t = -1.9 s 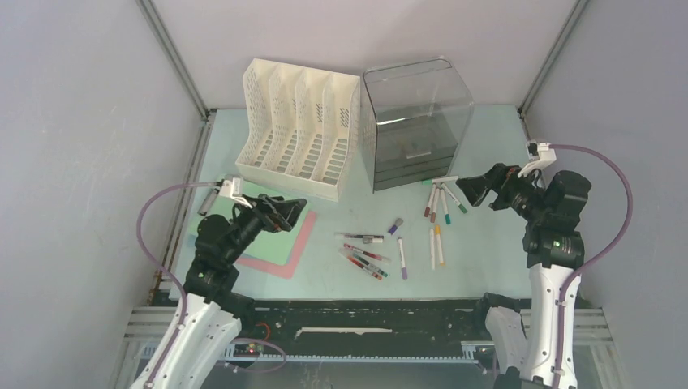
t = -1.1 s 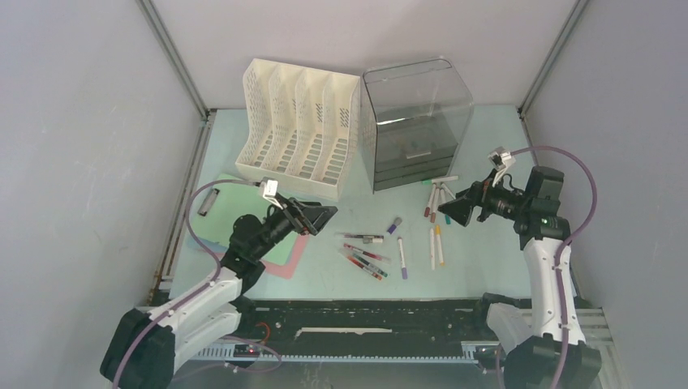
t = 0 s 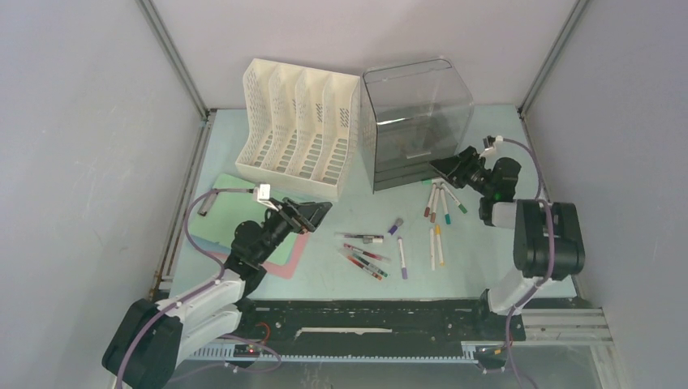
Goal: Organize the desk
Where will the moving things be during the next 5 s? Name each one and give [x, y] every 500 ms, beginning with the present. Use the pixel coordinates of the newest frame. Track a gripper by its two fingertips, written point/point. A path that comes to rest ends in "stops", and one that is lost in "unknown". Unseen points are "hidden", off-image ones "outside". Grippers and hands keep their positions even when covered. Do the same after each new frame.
robot's left gripper: [316, 202]/[330, 203] [315, 204]/[328, 204] [315, 204]/[328, 204] [328, 190]/[341, 190] [363, 159]/[373, 160] [385, 149]/[394, 147] [397, 147]/[400, 146] [403, 141]/[403, 141] [399, 126]/[399, 126] [394, 125]/[394, 125] [388, 126]/[388, 126]
robot's right gripper: [429, 160]/[433, 166] [421, 147]/[423, 153] [423, 149]/[423, 149] [431, 147]/[431, 147] [441, 141]/[441, 141] [442, 141]/[442, 141] [442, 140]/[442, 140] [446, 135]/[446, 140] [433, 159]/[437, 153] [419, 198]/[426, 172] [412, 236]/[409, 205]

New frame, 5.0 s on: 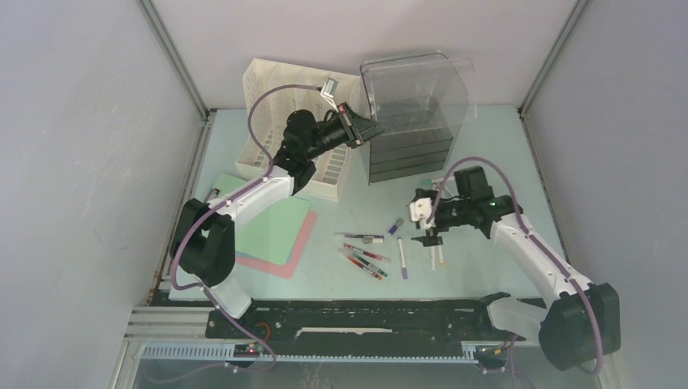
small purple eraser: [394, 226] [394, 226] [394, 226] [394, 226] [394, 226] hidden hidden hidden hidden hidden [391, 150]
robot's right gripper: [411, 238]/[407, 207] [399, 229]/[391, 212] [394, 225]/[388, 215] [396, 230]/[391, 223] [397, 229]/[394, 224] [396, 227]/[395, 225] [392, 219]/[391, 217] [386, 198]/[385, 195] [393, 175]/[393, 172] [392, 162]/[393, 160] [396, 149]/[397, 147]

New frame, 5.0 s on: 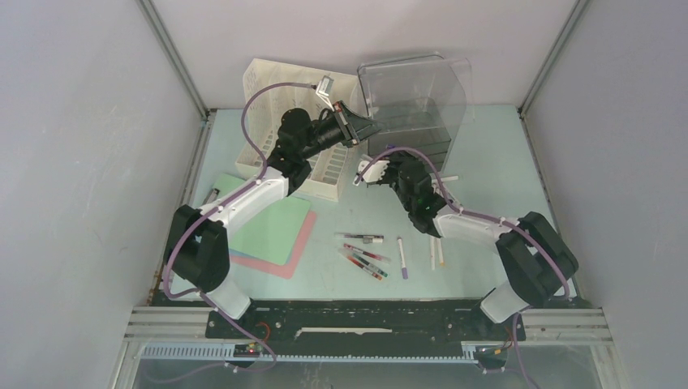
small purple eraser: [391, 150] [396, 147] [401, 144] [406, 140] stops
robot's right gripper: [397, 148]/[398, 146] [401, 144]/[402, 142] [397, 148]/[407, 138] [391, 155]/[404, 140] [380, 175]/[391, 151] [383, 194]/[385, 169] [387, 231]/[381, 206] [377, 246]/[370, 227] [377, 244]/[373, 229] [378, 243]/[375, 234] [378, 242]/[376, 235]

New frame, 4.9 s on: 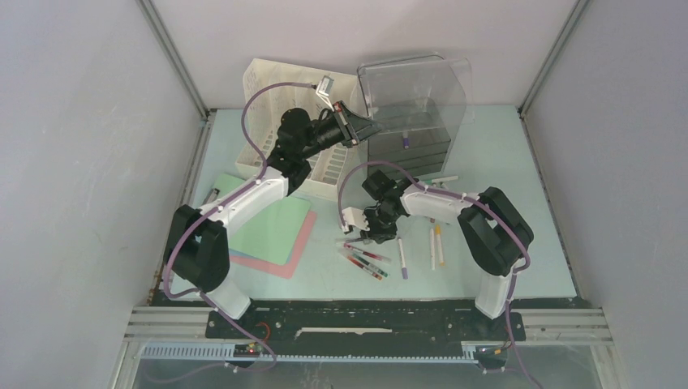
small black and white eraser: [372, 240] [373, 236] [374, 232] [377, 228] hidden hidden hidden [393, 148] [398, 143] [396, 133] [394, 128]
robot's right gripper: [378, 242]/[376, 236] [377, 235]/[377, 234] [379, 234]/[378, 234] [383, 223]/[383, 223] [392, 195]/[392, 194] [399, 173]/[399, 172] [401, 157]/[401, 157] [399, 150]/[399, 149] [399, 145]/[402, 142] [394, 150]/[408, 139] [387, 158]/[400, 143]

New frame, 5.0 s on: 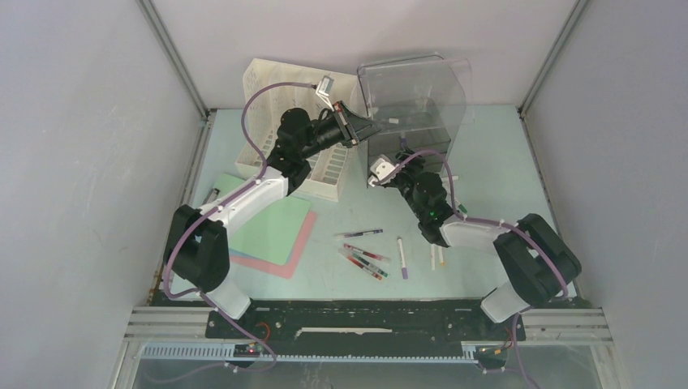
robot's left gripper: [385, 126]/[385, 126] [385, 126]/[385, 126] [385, 129]/[385, 129] [378, 134]/[383, 133] [367, 142]/[379, 138] [355, 137]/[371, 134] [330, 121]/[358, 123] [329, 116]/[357, 122] [337, 114]/[363, 123] stops
robot's right gripper: [387, 158]/[400, 144] [382, 193]/[388, 169] [390, 208]/[390, 187] [392, 213]/[392, 192] [393, 212]/[393, 191] [402, 201]/[406, 181] [407, 175]/[415, 165] [416, 159]/[422, 163] [415, 158]/[416, 165] [407, 160]/[409, 166] [407, 159]/[408, 162]

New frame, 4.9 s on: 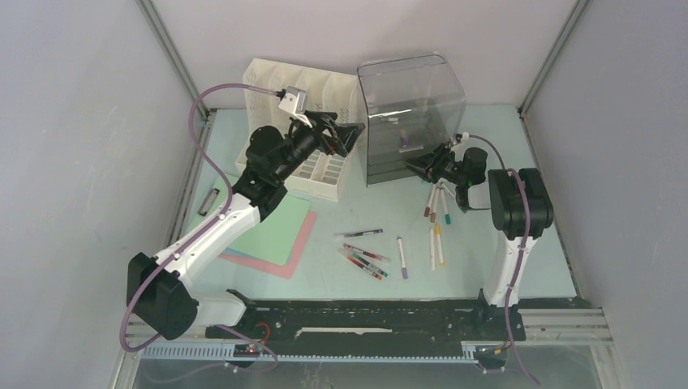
robot's left gripper: [338, 114]/[364, 124] [339, 114]/[364, 125] [340, 114]/[365, 125] [343, 114]/[367, 126] [345, 113]/[369, 127] [351, 120]/[373, 131] [347, 177]/[366, 179] [346, 216]/[371, 217] [360, 224]/[388, 225] [355, 227]/[383, 241] [351, 223]/[368, 240]
robot's right gripper: [407, 159]/[408, 164] [411, 159]/[411, 159] [420, 170]/[420, 170] [418, 186]/[422, 197] [429, 192]/[435, 194] [440, 200]/[449, 188] [447, 211]/[461, 196] stops

